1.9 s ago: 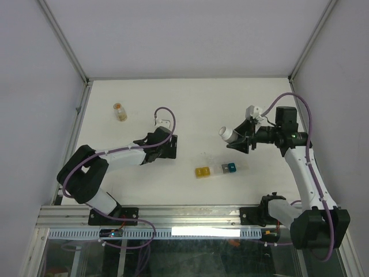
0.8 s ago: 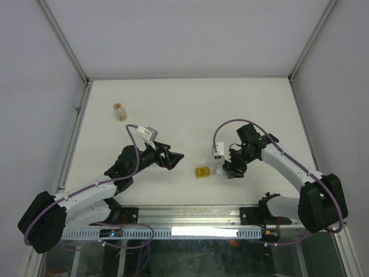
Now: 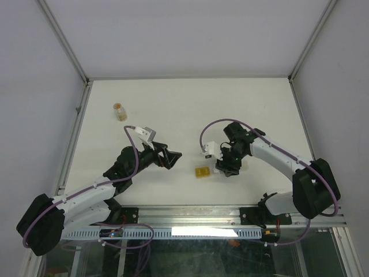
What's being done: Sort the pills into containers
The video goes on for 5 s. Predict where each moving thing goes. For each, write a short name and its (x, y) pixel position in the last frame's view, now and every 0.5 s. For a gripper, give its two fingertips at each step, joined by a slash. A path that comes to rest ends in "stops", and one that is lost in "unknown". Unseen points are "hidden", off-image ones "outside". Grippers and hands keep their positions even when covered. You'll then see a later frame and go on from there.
robot's left gripper: (167, 145)/(181, 153) (166, 145)/(180, 153) (164, 144)/(179, 151) (163, 145)/(178, 152) (162, 145)/(177, 152) (161, 145)/(176, 152) (160, 144)/(176, 150) (158, 143)/(174, 150) stops

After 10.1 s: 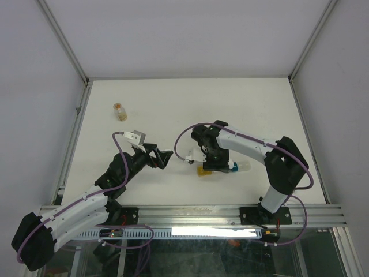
white pill bottle: (223, 164) hidden hidden (211, 144) (217, 141) (217, 141) (217, 141) (217, 140) (218, 140) (220, 138) (222, 137)
robot's left gripper: (156, 144)/(172, 151) (156, 144)/(172, 151) (155, 141)/(170, 148) (164, 143)/(179, 148) (163, 148)/(176, 150) (162, 153)/(173, 155) (162, 152)/(172, 154) (165, 152)/(172, 153) (169, 150)/(176, 152) (186, 146)/(191, 148) (197, 147)/(199, 150)
robot's right gripper: (227, 171)/(227, 161) (228, 171)/(227, 161) (227, 171)/(228, 161) (210, 152)/(210, 142) (213, 151)/(212, 139) (213, 151)/(212, 140) (213, 150)/(212, 139) (213, 150)/(212, 139) (213, 149)/(213, 138) (215, 147)/(215, 137) (217, 147)/(217, 136)

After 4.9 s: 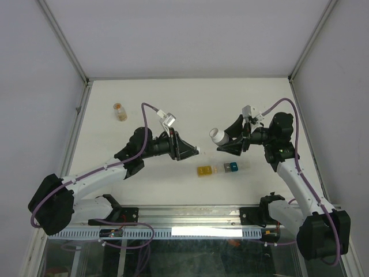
white pill bottle: (221, 137) (222, 138) (222, 138) (222, 138) (221, 141) (218, 146) stops
white bottle cap: (197, 150) (198, 147) (197, 146) (196, 145) (198, 142) (202, 141) (206, 143) stops
robot's left gripper: (195, 149)/(198, 151) (197, 145)/(198, 149) (196, 144)/(198, 148) (196, 143)/(197, 147) (196, 139)/(198, 143) (199, 139)/(202, 141) (204, 141)/(207, 144) (205, 141)/(208, 145) (208, 141)/(211, 145) (207, 140)/(210, 145) (207, 139)/(211, 142)
robot's right gripper: (217, 147)/(217, 136) (218, 147)/(217, 136) (218, 147)/(217, 136) (218, 147)/(217, 136) (217, 150)/(217, 140) (213, 156)/(212, 145) (211, 158)/(210, 148) (210, 158)/(209, 148) (211, 159)/(210, 150) (210, 158)/(210, 149) (211, 156)/(211, 147)

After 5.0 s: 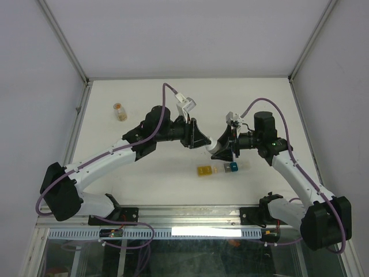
robot's left gripper: (207, 139)/(211, 142) (208, 141)/(211, 148) (211, 143)/(212, 151) (201, 142)/(204, 165) (192, 132)/(204, 141) (202, 137)/(213, 142) (207, 141)/(214, 145) (210, 145)/(211, 153) (200, 130)/(207, 152) (197, 133)/(212, 141) (203, 135)/(215, 138)

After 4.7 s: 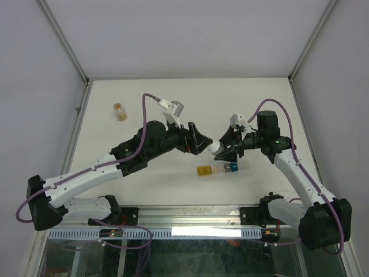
white pill bottle: (220, 149) (220, 149) (220, 149) (220, 151) (219, 152) (218, 154) stops
white bottle cap: (213, 147) (213, 147) (214, 148) (213, 149) (212, 151) (211, 152) (210, 153) (210, 154) (209, 151) (210, 153) (211, 153)
robot's left gripper: (196, 135)/(212, 140) (204, 137)/(216, 139) (209, 143)/(215, 145) (210, 143)/(214, 158) (192, 133)/(203, 147) (199, 138)/(213, 145) (206, 147)/(211, 149) (211, 152)/(214, 159) (197, 139)/(205, 161) (197, 143)/(209, 150) (205, 147)/(214, 151)
robot's right gripper: (214, 157)/(213, 146) (214, 157)/(213, 147) (214, 157)/(213, 147) (213, 160)/(211, 150) (213, 159)/(212, 149) (211, 162)/(209, 152) stops

